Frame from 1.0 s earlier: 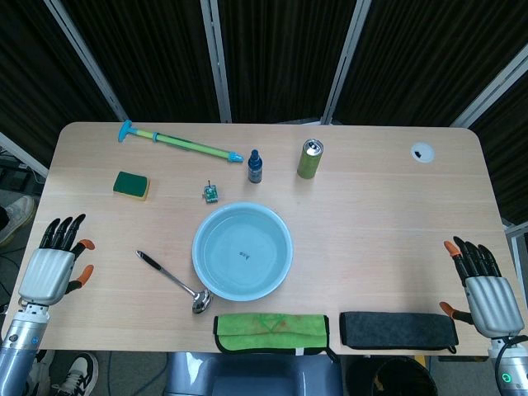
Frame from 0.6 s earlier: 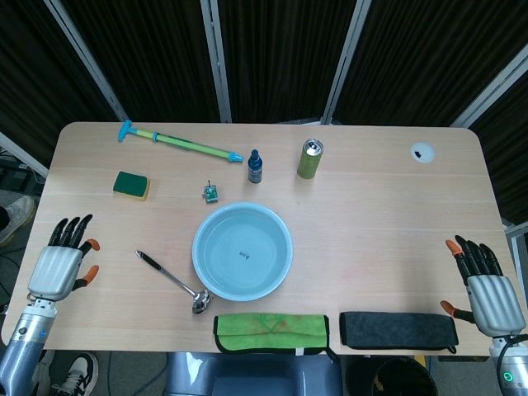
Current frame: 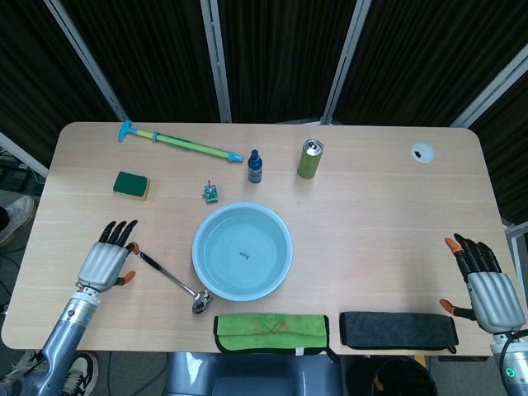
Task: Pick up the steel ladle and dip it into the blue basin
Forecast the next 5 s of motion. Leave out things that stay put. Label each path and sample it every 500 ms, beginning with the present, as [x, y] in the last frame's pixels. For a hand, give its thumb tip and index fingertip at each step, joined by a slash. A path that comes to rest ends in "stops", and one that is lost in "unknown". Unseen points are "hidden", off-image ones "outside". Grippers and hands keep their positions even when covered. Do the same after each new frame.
steel ladle with black handle: [176, 282] [176, 282] [176, 282] [175, 282] [180, 293] [176, 299] [177, 301] [182, 304] [196, 309] [196, 294] [198, 270]
left robot hand: [134, 272]/[137, 252] [153, 278]/[159, 260] [166, 278]/[172, 267] [165, 279]/[168, 271] [168, 291]/[171, 285] [166, 299]/[169, 291] [167, 301]/[171, 294] [173, 304]/[176, 296] [187, 305]/[191, 299] [186, 291]/[188, 284] [186, 267]/[189, 261]
right robot hand: [441, 300]/[446, 238] [446, 299]/[455, 237] [451, 297]/[462, 234] [453, 295]/[464, 233] [451, 297]/[462, 234] [450, 299]/[461, 236] [451, 299]/[462, 237] [452, 300]/[463, 238] [450, 301]/[461, 238] [453, 300]/[464, 238] [448, 300]/[458, 238]

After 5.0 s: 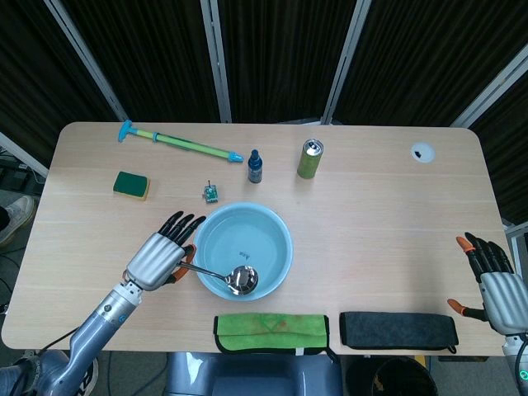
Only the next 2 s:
steel ladle with black handle: [198, 270] [218, 264] [219, 262] [209, 257] [199, 252]
left robot hand: [186, 267]/[189, 261] [208, 262]/[211, 255] [207, 262]/[210, 254] [197, 257]/[200, 249] [187, 252]/[190, 243]

